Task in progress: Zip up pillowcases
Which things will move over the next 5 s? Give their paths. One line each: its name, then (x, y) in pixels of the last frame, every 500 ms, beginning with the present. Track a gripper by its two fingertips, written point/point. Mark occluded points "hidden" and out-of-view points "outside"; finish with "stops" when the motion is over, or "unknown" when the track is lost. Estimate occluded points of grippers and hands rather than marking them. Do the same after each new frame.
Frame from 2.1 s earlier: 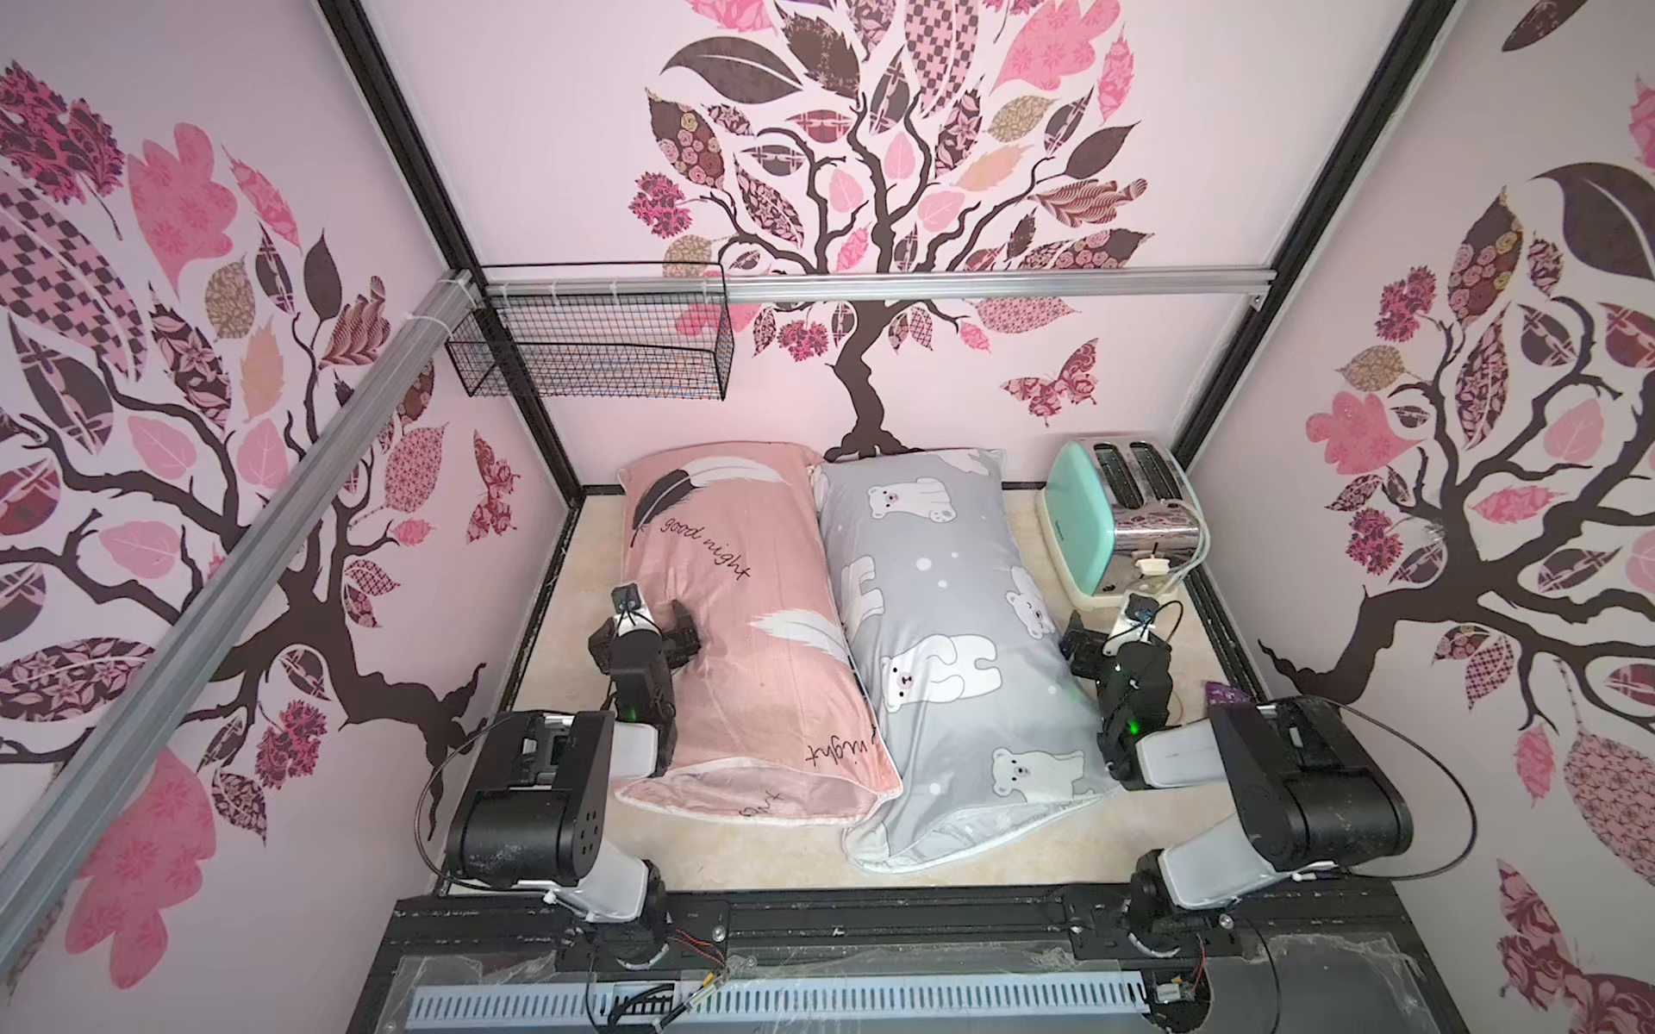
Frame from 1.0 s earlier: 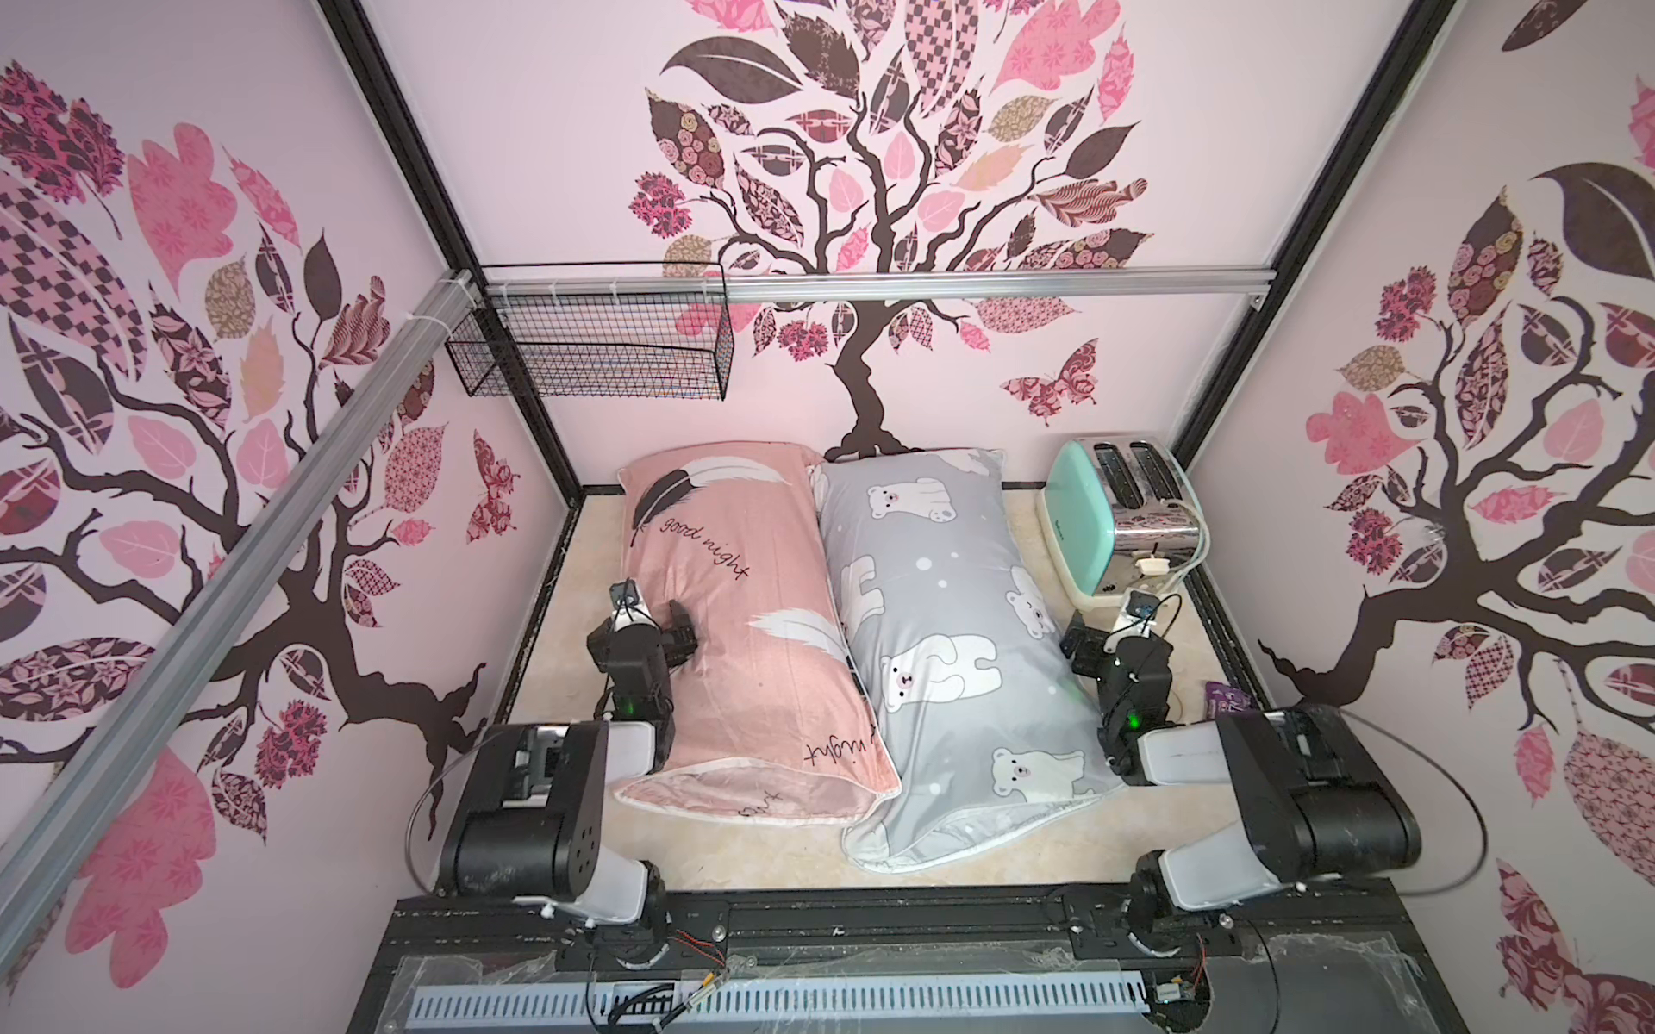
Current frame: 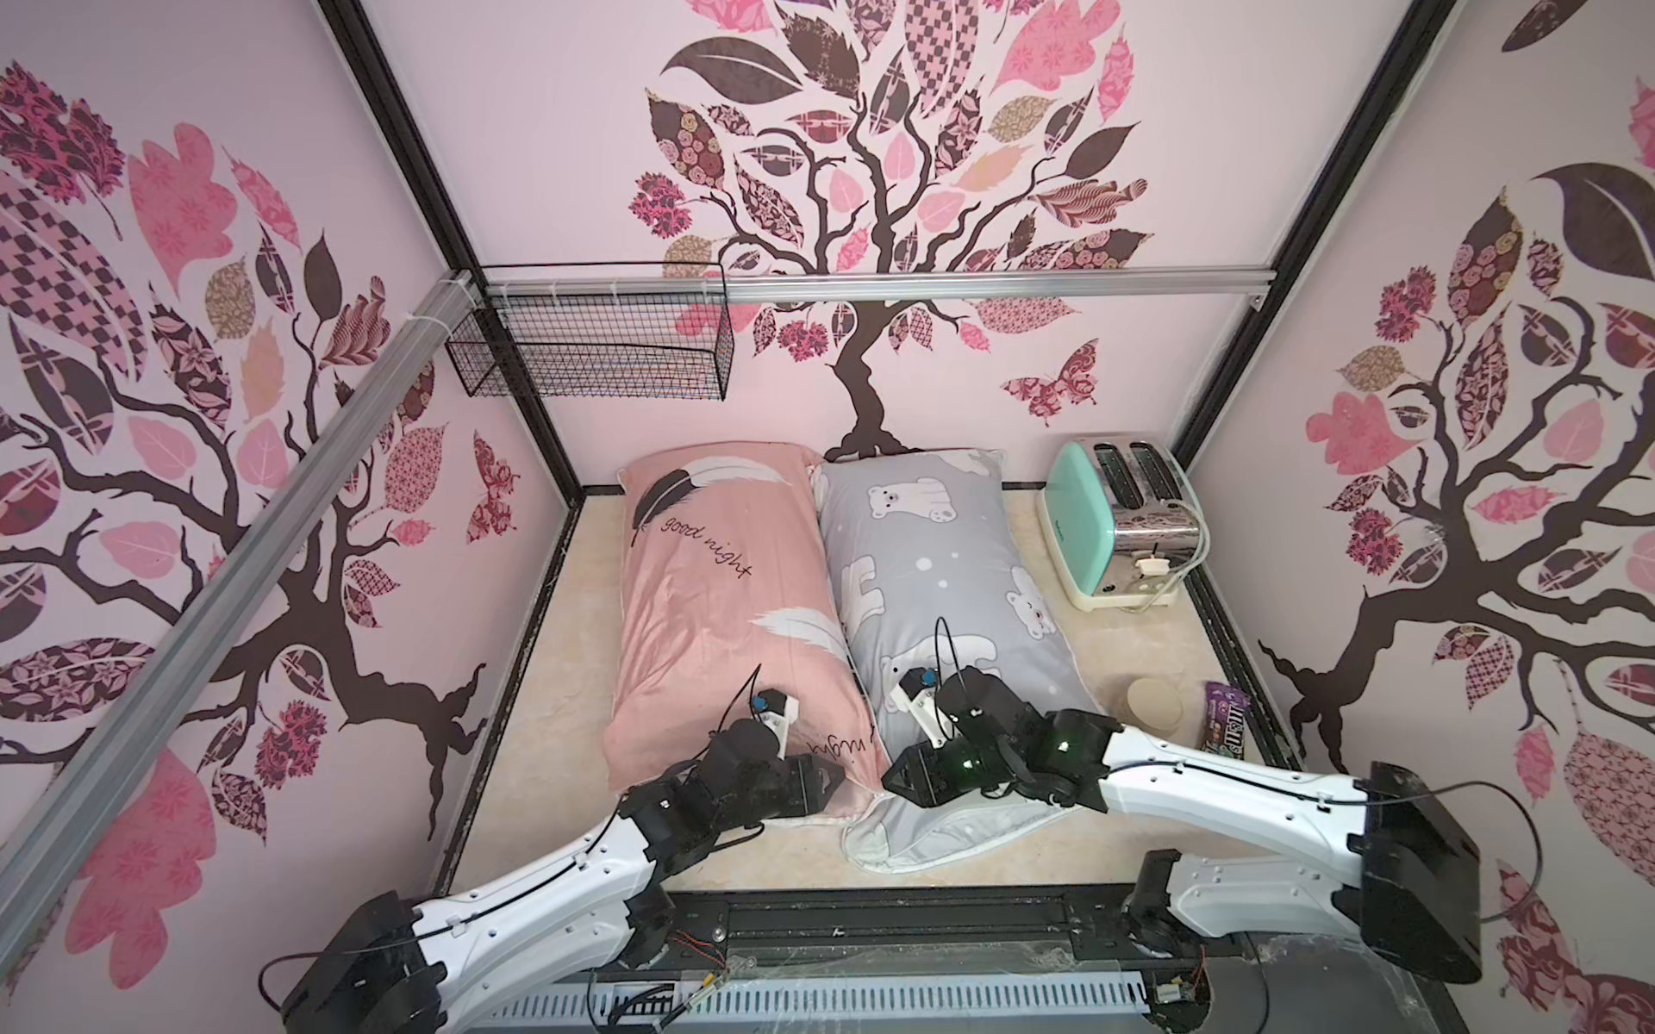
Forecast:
robot's left gripper: (822, 776)/(843, 774) (830, 767)/(843, 763) (837, 761)/(843, 759) (811, 750)/(820, 749) (834, 790)/(834, 790) (859, 767)/(859, 767) (826, 758)/(830, 754) (834, 773)/(840, 766) (834, 762)/(839, 756) stops
robot's right gripper: (882, 782)/(892, 776) (884, 762)/(897, 758) (878, 782)/(888, 780) (859, 753)/(861, 753) (863, 775)/(864, 774) (856, 768)/(857, 768) (866, 758)/(867, 757) (855, 760)/(856, 760) stops

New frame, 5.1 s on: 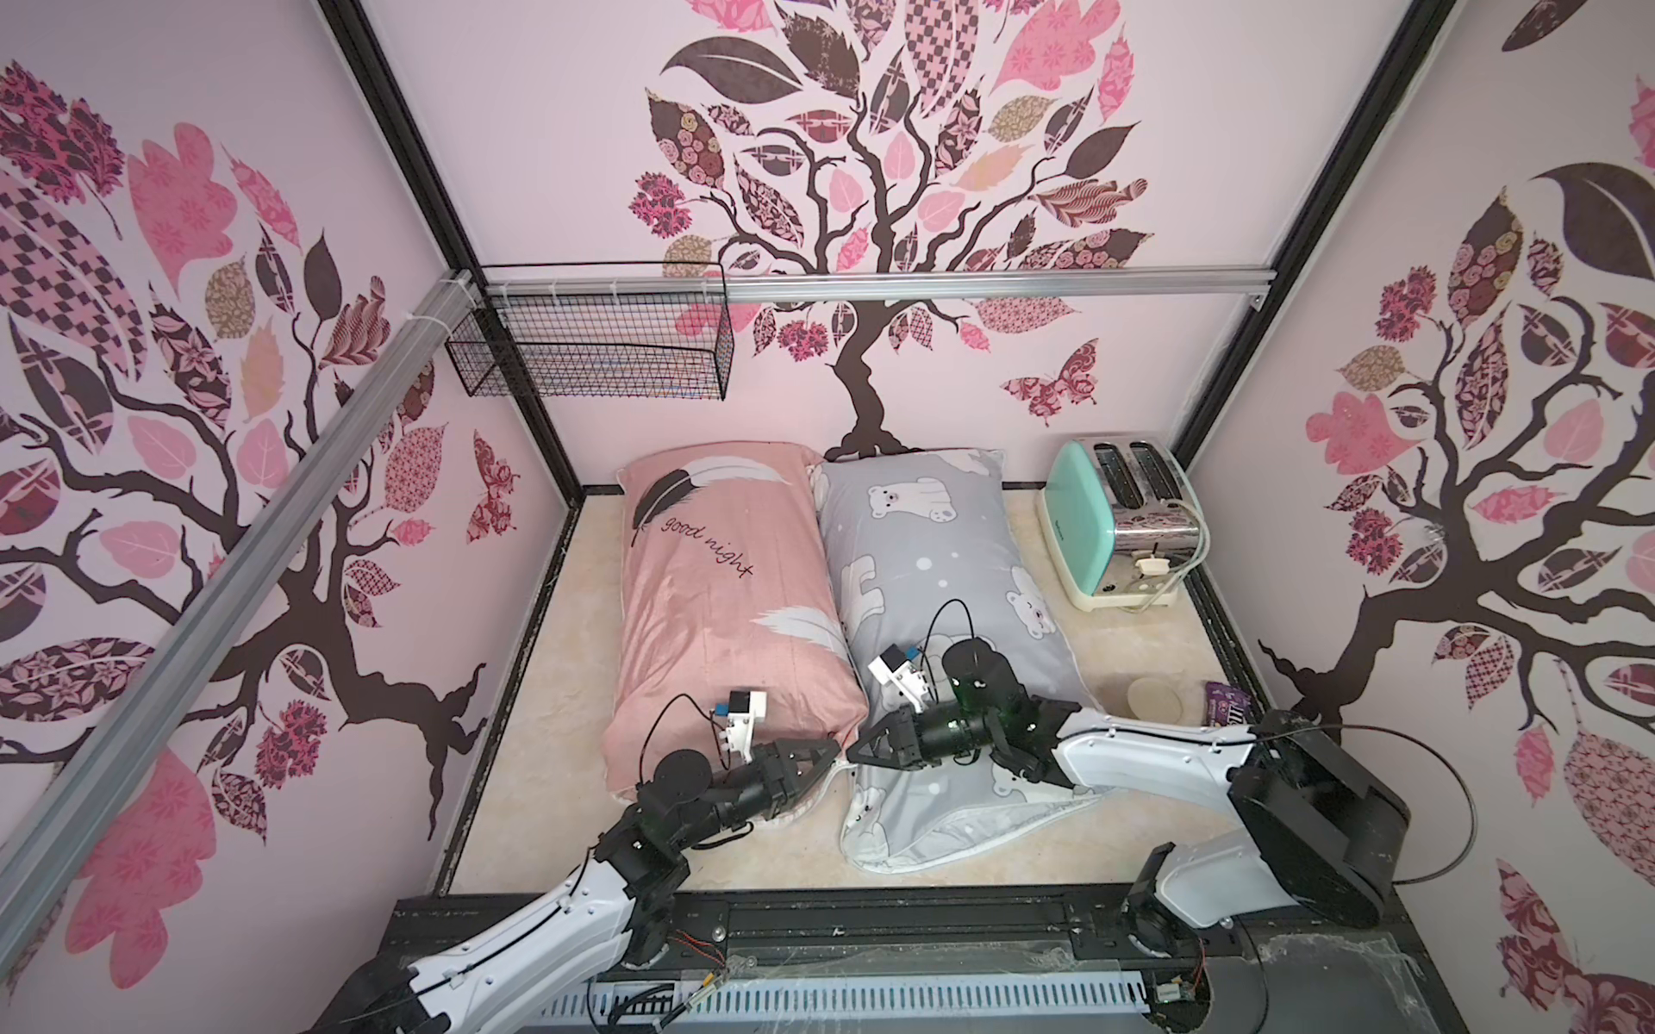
robot's right gripper: (851, 754)/(851, 754) (853, 738)/(855, 738) (876, 748)/(877, 748) (854, 750)/(855, 750) (885, 740)/(886, 740) (876, 744)/(877, 744) stops

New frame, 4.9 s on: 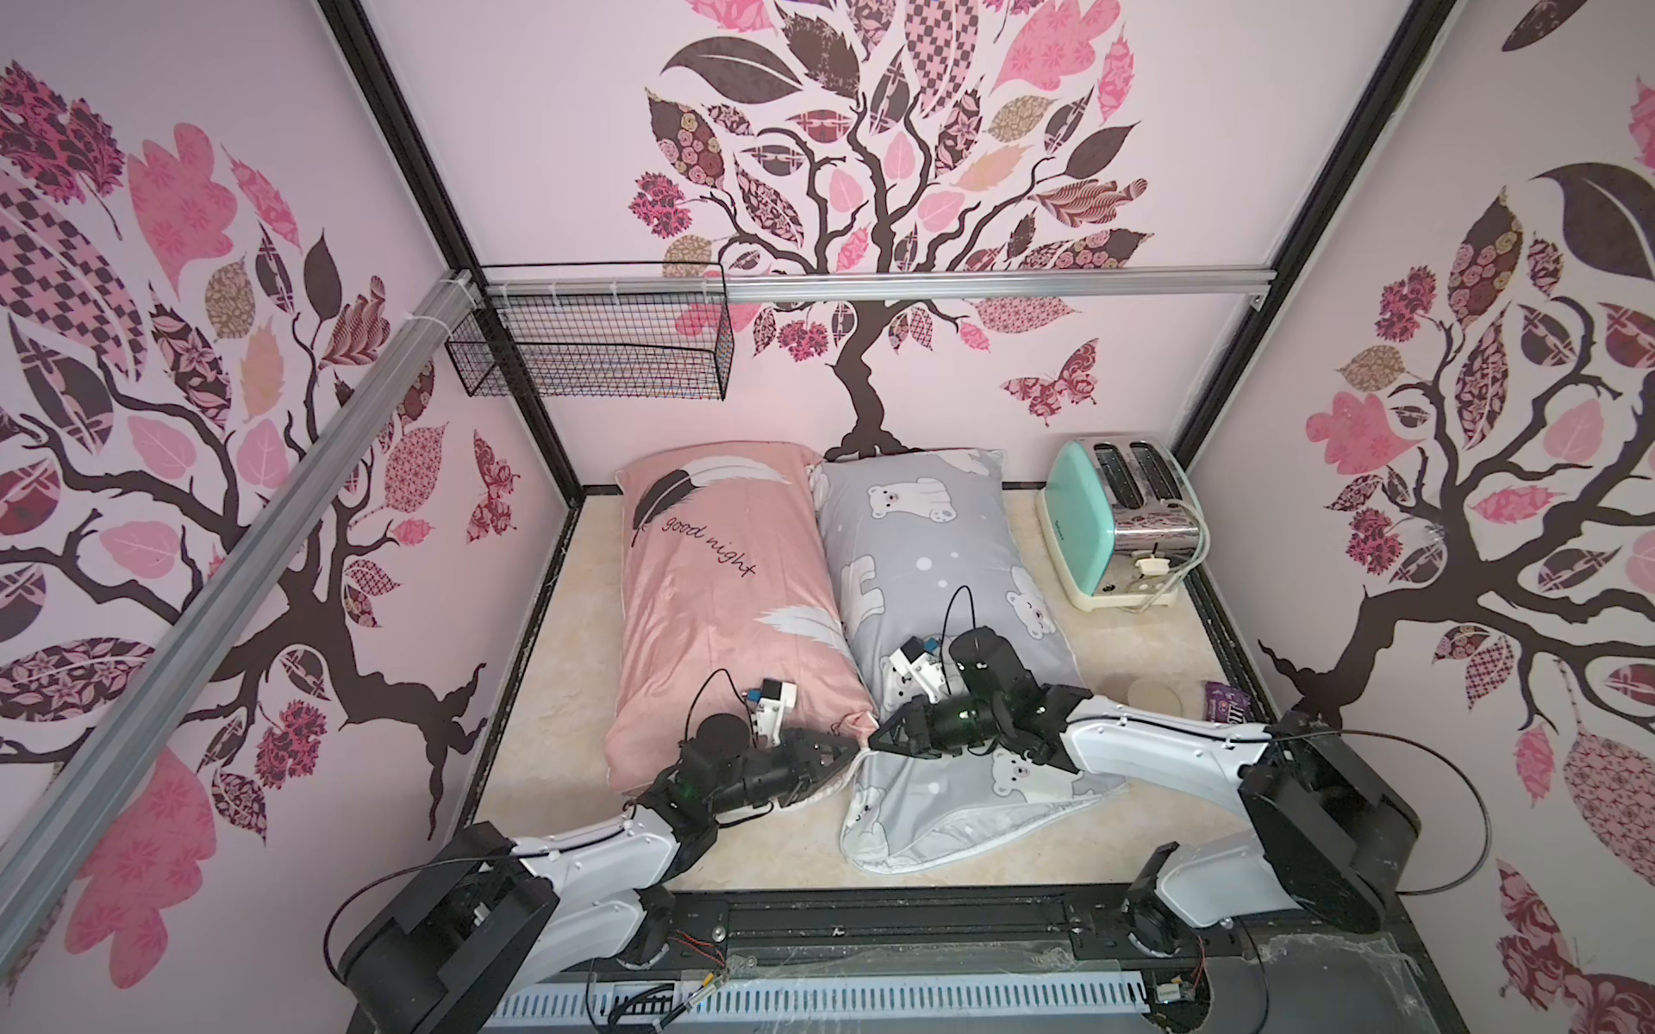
pink "good night" pillow: (734, 628) (734, 628) (734, 628) (734, 627) (741, 618) (761, 597) (763, 599) (766, 610) (740, 610) (724, 599) (709, 588)
grey polar bear pillow: (952, 657) (952, 657) (952, 657) (952, 657) (958, 652) (976, 640) (977, 636) (976, 636) (972, 638) (942, 636) (912, 634)
robot's left gripper: (854, 753)/(859, 748) (856, 751)/(860, 746) (858, 748)/(860, 745) (857, 746)/(857, 746) (815, 752)/(816, 751) (772, 781)/(773, 781) (759, 795)/(760, 794) (783, 694)/(811, 687) (699, 702)/(734, 691) (806, 664)/(836, 661) (828, 650)/(849, 643)
robot's right gripper: (872, 739)/(873, 739) (871, 739)/(872, 739) (871, 738)/(871, 738) (872, 736)/(873, 736) (907, 659)/(909, 659) (941, 568)/(942, 568) (950, 564)/(951, 564) (904, 674)/(942, 663) (1011, 639)/(1073, 646) (908, 714)/(956, 702) (984, 711)/(1039, 711)

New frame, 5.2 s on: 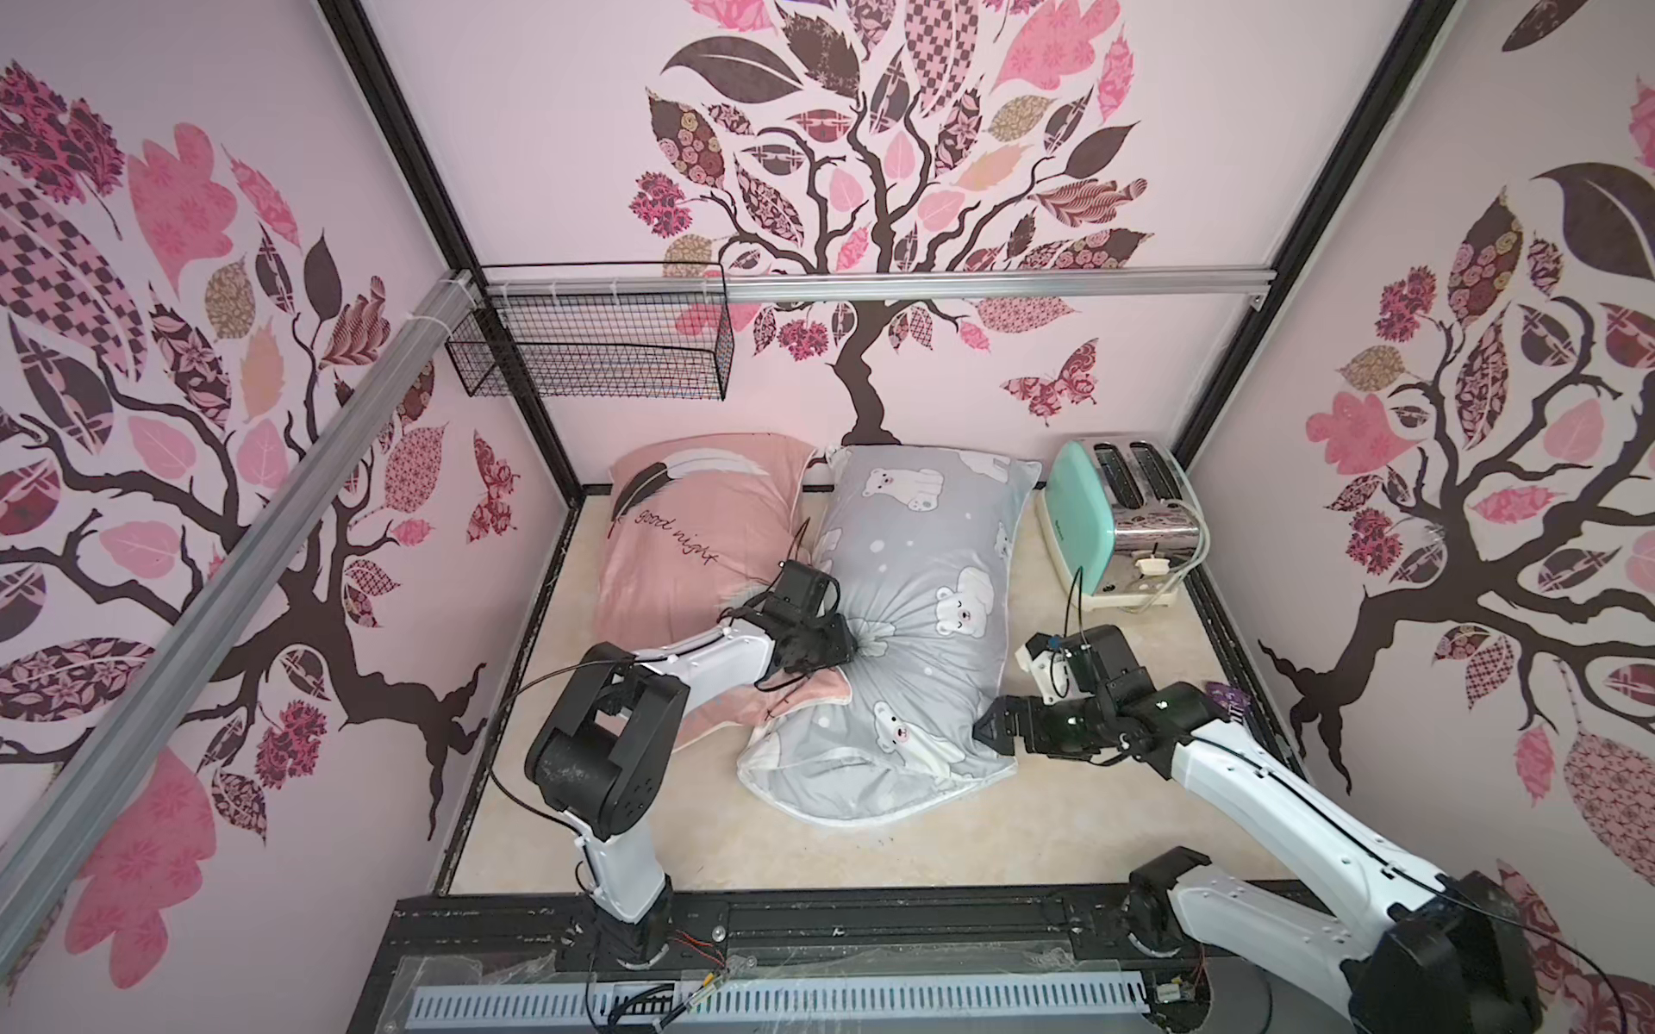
pink "good night" pillow: (703, 584) (703, 584) (703, 584) (696, 587) (683, 600) (672, 610) stops
robot's left gripper: (830, 648)/(851, 643) (829, 643)/(848, 637) (829, 642)/(847, 637) (811, 643)/(844, 635) (839, 676)/(877, 677) (924, 749)/(948, 742) (933, 752)/(953, 743) stops
robot's right gripper: (973, 729)/(1023, 728) (961, 749)/(990, 749) (962, 765)/(985, 768) (974, 770)/(974, 770) (964, 775)/(965, 775) (955, 759)/(955, 760) (951, 747)/(952, 747) stops

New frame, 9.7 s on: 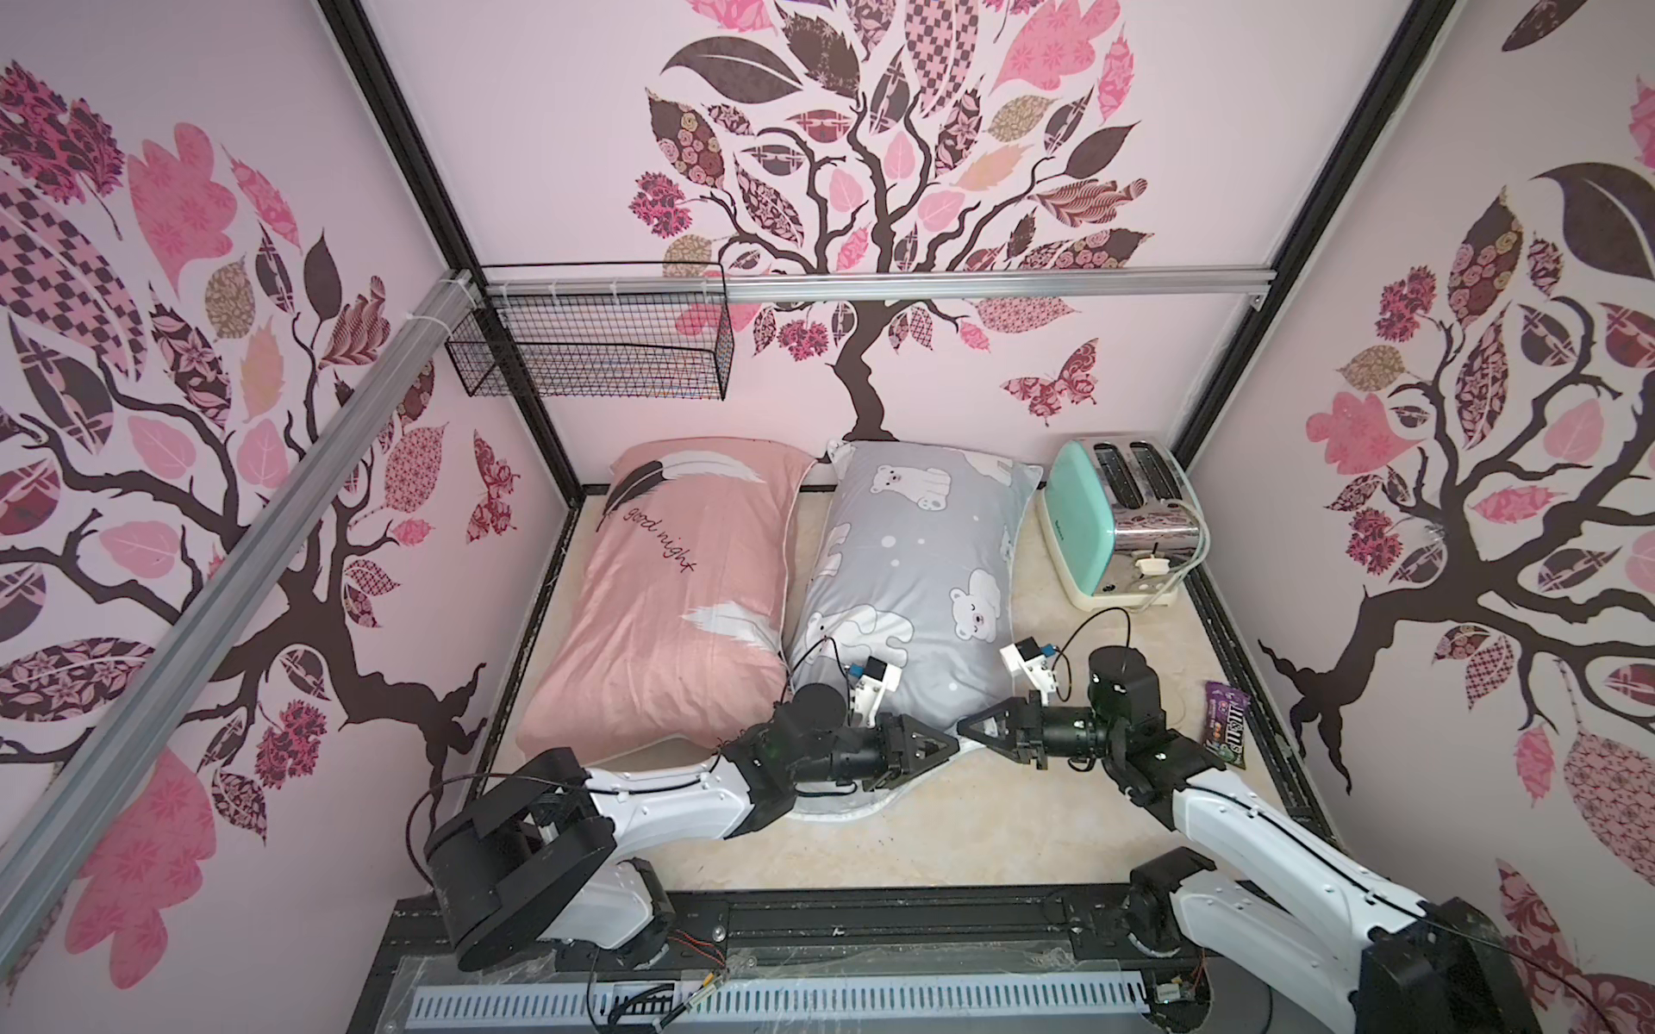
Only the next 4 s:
pink "good night" pillow: (672, 610) (672, 610) (672, 610) (672, 610) (672, 610) (672, 610) (668, 613) (656, 600) (646, 584)
grey polar bear pillow: (902, 623) (902, 623) (903, 622) (904, 621) (916, 616) (931, 615) stops
robot's left gripper: (947, 753)/(958, 745) (950, 747)/(960, 738) (952, 744)/(958, 740) (950, 746)/(951, 745) (877, 762)/(878, 762) (807, 804)/(807, 804) (692, 657)/(754, 643) (620, 642)/(681, 628) (616, 618)/(676, 604)
robot's right gripper: (960, 728)/(960, 728) (959, 729)/(960, 729) (960, 730)/(960, 730) (961, 734)/(961, 734) (1010, 687)/(1011, 687) (1053, 668)/(1054, 669) (1062, 614)/(1132, 617) (1059, 610)/(1123, 611) (1075, 604)/(1140, 612)

